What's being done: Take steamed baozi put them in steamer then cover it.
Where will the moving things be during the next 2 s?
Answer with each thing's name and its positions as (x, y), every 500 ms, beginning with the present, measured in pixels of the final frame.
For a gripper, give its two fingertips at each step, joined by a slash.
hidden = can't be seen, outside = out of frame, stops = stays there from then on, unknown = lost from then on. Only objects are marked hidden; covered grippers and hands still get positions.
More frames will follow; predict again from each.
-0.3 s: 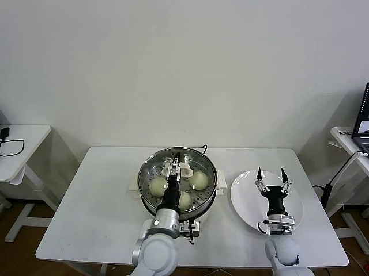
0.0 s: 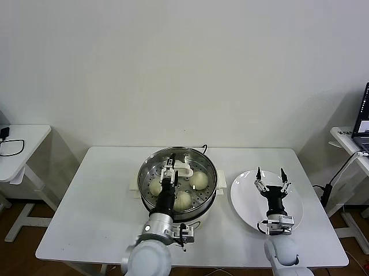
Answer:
robot's left gripper: (174, 156)/(177, 174) (149, 136)/(165, 153) (106, 143)/(131, 152) (87, 165)/(112, 169) (85, 176)/(109, 179)
robot's right gripper: (283, 169)/(261, 167) (283, 171)/(260, 169) (282, 176)/(260, 174) (280, 181)/(258, 179) (280, 184)/(258, 182)

